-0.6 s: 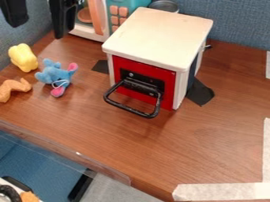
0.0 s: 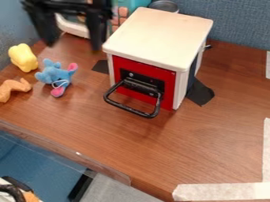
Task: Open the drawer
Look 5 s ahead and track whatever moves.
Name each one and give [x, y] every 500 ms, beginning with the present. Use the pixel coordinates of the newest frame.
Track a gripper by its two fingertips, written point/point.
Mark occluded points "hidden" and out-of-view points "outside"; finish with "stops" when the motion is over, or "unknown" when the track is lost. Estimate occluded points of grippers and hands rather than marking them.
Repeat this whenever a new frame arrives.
red-fronted drawer: [153, 62] [153, 62] [153, 62] [153, 62] [153, 62] [153, 62] [153, 62] [153, 62] [151, 66] [145, 76] [141, 87]
black robot gripper: [51, 45]/[96, 50] [68, 69]/[108, 63] [85, 94]/[120, 75] [96, 110]/[123, 84] [107, 118]/[128, 90] [121, 121]/[139, 94] [128, 123]/[141, 102] [134, 124]/[141, 114] [133, 126]/[137, 119] [126, 139]/[131, 130] [121, 152]/[125, 142]

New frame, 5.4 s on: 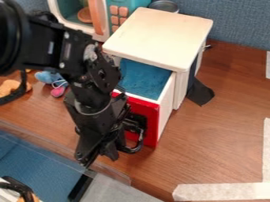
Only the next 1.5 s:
red-fronted drawer: [138, 94] [134, 99] [132, 102] [132, 102]
black robot gripper: [115, 159]/[120, 149] [110, 167]/[115, 157] [106, 170]/[117, 154] [101, 166]/[127, 137]

